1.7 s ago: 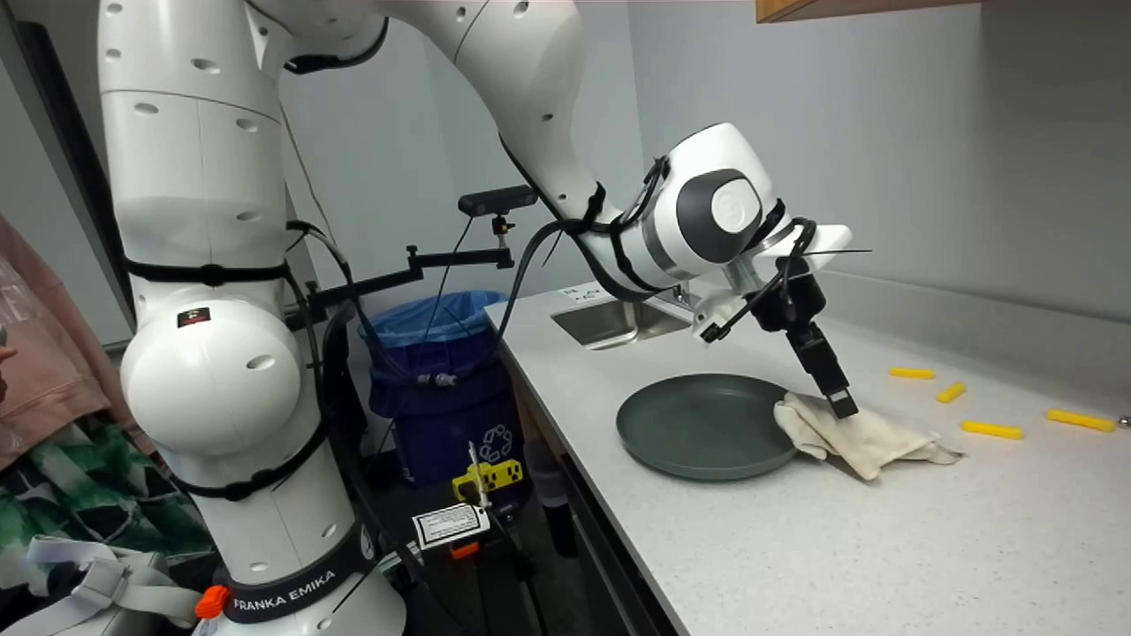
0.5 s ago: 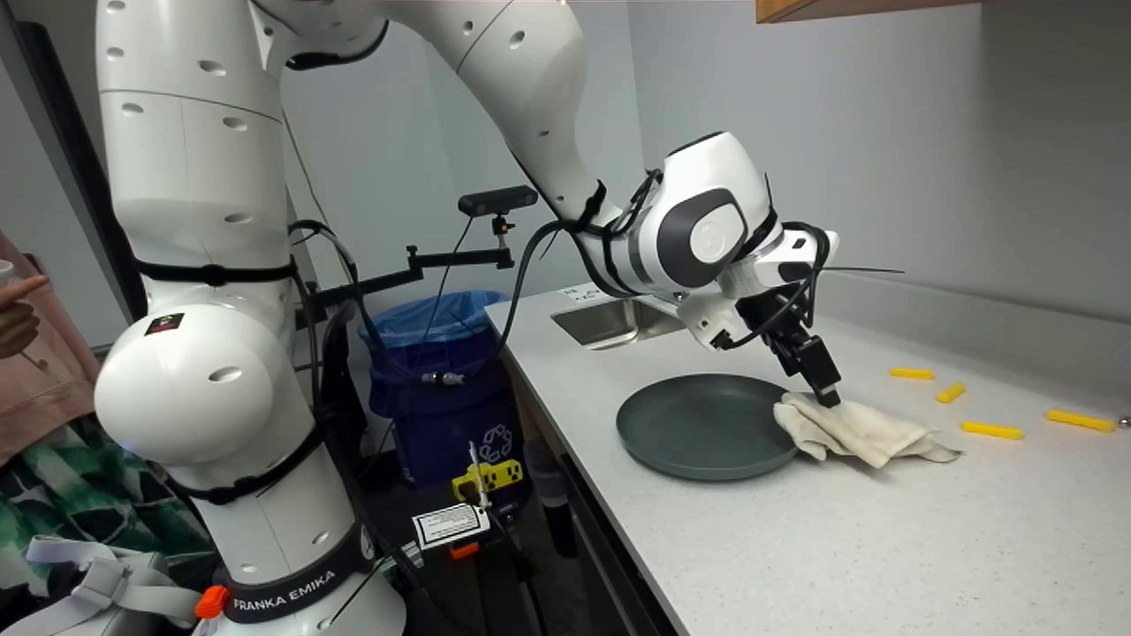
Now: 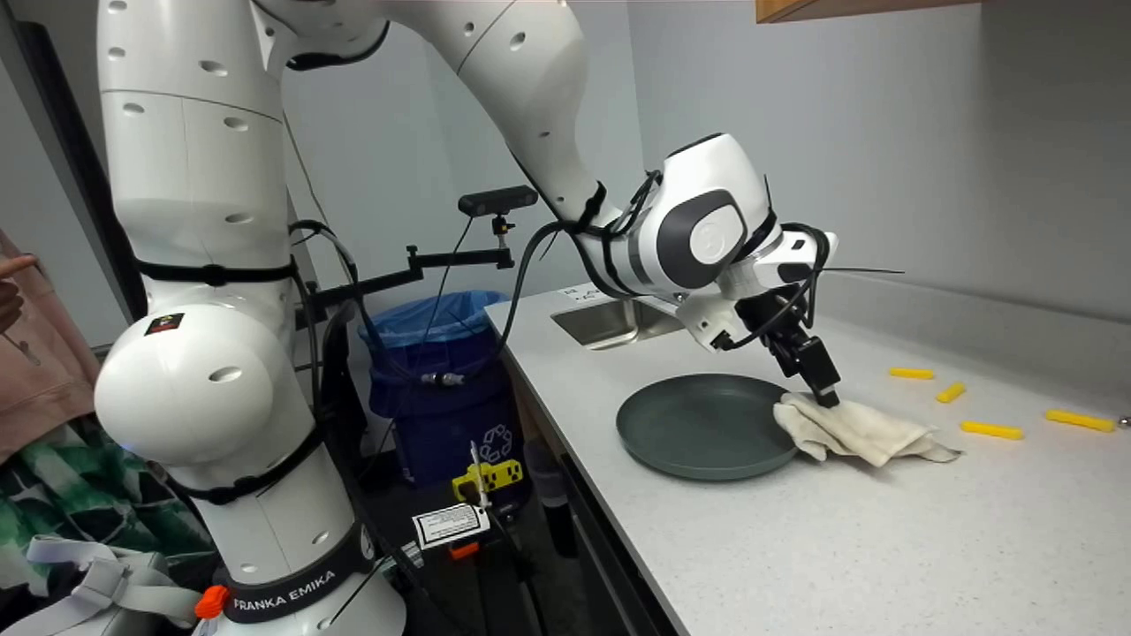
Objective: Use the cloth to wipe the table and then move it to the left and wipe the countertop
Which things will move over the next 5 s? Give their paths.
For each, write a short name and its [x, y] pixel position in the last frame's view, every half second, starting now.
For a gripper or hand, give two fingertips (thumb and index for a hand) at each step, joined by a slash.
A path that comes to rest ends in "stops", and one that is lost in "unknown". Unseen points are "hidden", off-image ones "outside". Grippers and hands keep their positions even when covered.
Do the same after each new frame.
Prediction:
dark green plate: [710, 426] [710, 426] [710, 426] [710, 426] [710, 426] [710, 426] [710, 426] [690, 411] [655, 388] [627, 367] [622, 367]
human hand: [0, 246]/[37, 260] [94, 355]/[128, 384] [84, 340]/[121, 365] [65, 315]/[107, 337] [73, 310]/[114, 330] [103, 322]/[138, 342] [134, 334]/[163, 353] [139, 323]/[165, 342] stops
gripper: [828, 403]/[793, 375] [827, 405]/[792, 377] [834, 392]/[796, 367] [803, 377]/[766, 353] [747, 385]/[725, 367] [711, 389]/[707, 386] [693, 404]/[693, 403] [662, 387]/[662, 387] [620, 369]/[620, 368] [588, 360]/[588, 360] [608, 357]/[599, 356]

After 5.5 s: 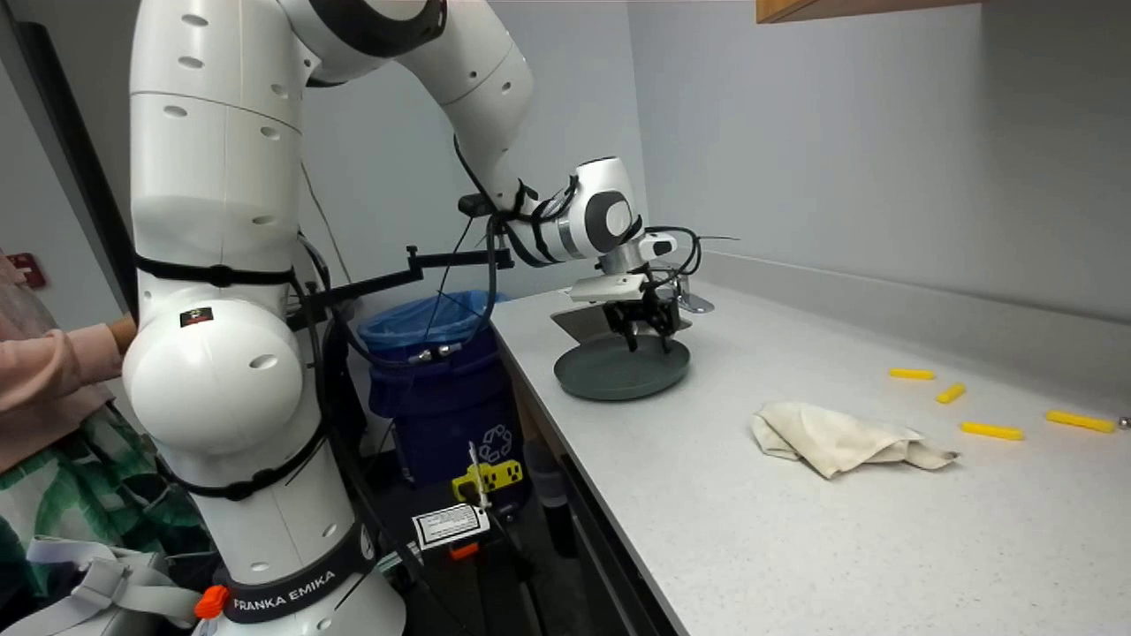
off-white cloth: [843, 438] [843, 438] [843, 438] [843, 438] [843, 440] [833, 432] [812, 411] [772, 389] [741, 379] [790, 402] [838, 426]
human hand: [145, 314]/[173, 334] [110, 316]/[143, 344] [105, 359]/[138, 386] [103, 378]/[135, 417] [95, 396]/[128, 451] [101, 391]/[135, 445] [118, 372]/[151, 411] [130, 368]/[162, 398] [131, 374]/[163, 404] [120, 368]/[153, 397] [109, 361]/[143, 389]
gripper: [667, 350]/[636, 349] [750, 343]/[703, 341] [822, 376]/[771, 363] [857, 404]/[807, 382] [848, 436]/[803, 407] [843, 449]/[807, 419] [827, 429]/[813, 418] [753, 387]/[747, 385] [731, 379]/[725, 377] [818, 417]/[811, 414] [883, 458]/[875, 452]

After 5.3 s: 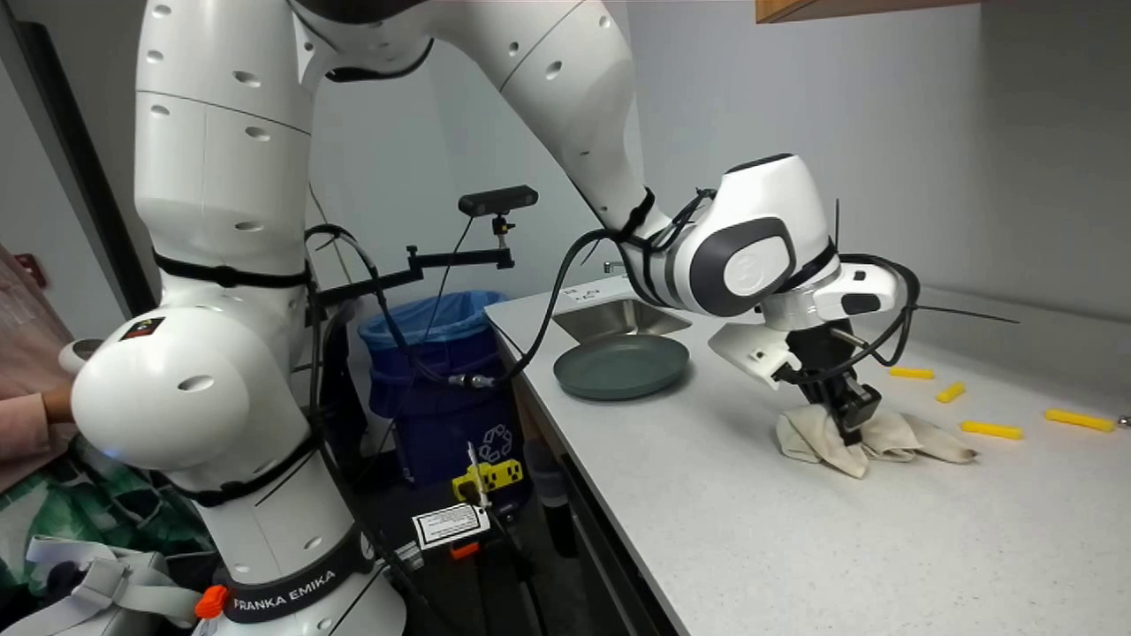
off-white cloth: [864, 438] [763, 411] [775, 440] [801, 472] [779, 466] [748, 423] [757, 372] [771, 376] [770, 404] [769, 413] [769, 413]
human hand: [102, 357]/[138, 385] [40, 358]/[80, 377] outside [18, 362]/[60, 376] [30, 338]/[73, 350] [57, 314]/[99, 327] [89, 313]/[126, 335] [102, 317]/[137, 338] [94, 303]/[134, 321] [59, 265]/[112, 282] [17, 238]/[66, 253]
gripper: [852, 443]/[845, 438] [754, 415]/[748, 411] [738, 430]/[733, 426] [795, 486]/[790, 478] [784, 482]/[778, 475] [693, 415]/[688, 411] [744, 371]/[738, 368] [765, 366]/[757, 362] [761, 375]/[728, 360] [755, 361]/[711, 344] [748, 331]/[702, 320]

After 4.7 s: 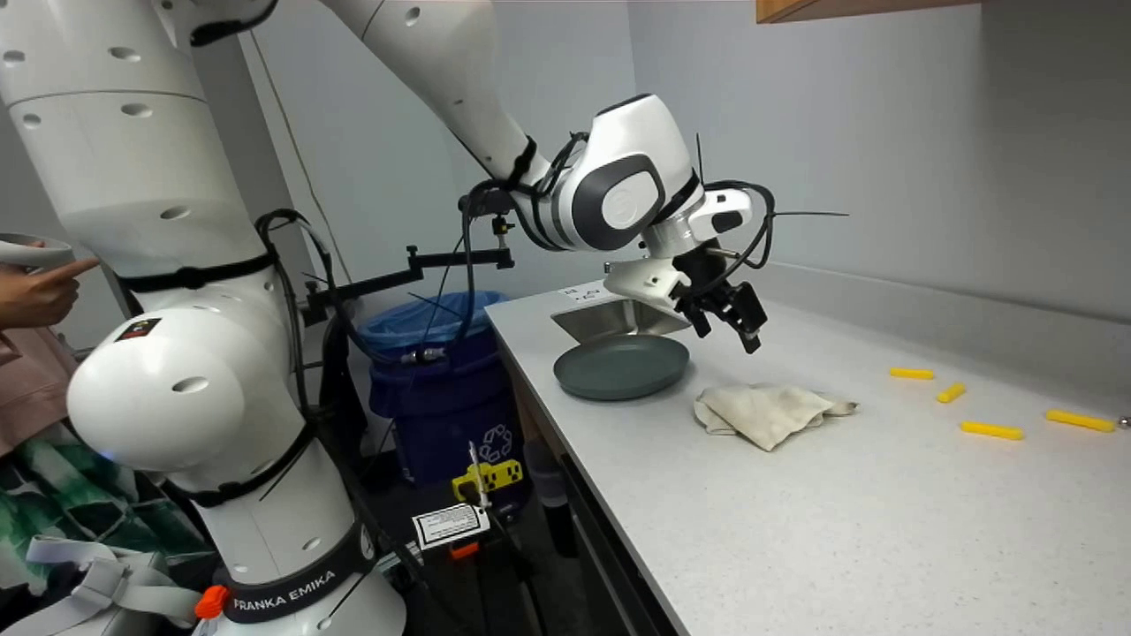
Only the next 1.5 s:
human hand: [37, 244]/[97, 261] [2, 234]/[40, 248] [0, 242]/[9, 254] outside
gripper: [752, 349]/[707, 335] [741, 317]/[695, 309] [716, 314]/[676, 303] [715, 314]/[675, 304]

